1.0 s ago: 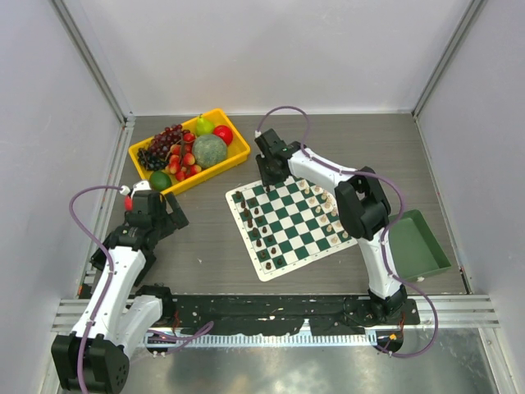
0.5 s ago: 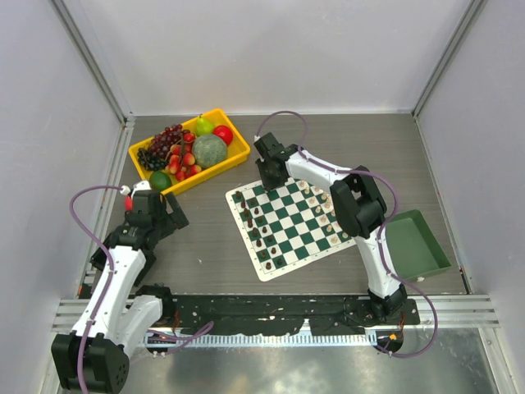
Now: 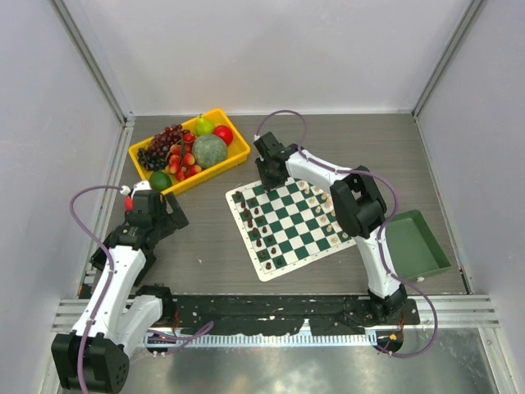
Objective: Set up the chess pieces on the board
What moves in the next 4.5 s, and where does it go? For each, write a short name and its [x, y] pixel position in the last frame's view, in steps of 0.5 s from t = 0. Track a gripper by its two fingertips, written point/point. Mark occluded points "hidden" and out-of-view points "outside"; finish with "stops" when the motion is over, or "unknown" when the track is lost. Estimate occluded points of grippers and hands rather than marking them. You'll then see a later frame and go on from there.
dark chess pawn: [267, 189] [267, 189] [253, 188] [249, 190] [248, 192] stops
robot's right gripper: [265, 189]/[270, 187] [266, 188]/[269, 187] [252, 186]/[254, 185] [248, 189]/[250, 189] [247, 193]/[249, 192] [246, 194]/[249, 193] [244, 193]/[252, 190] [259, 177]/[279, 172] [320, 173]/[348, 175] [326, 204]/[353, 206]

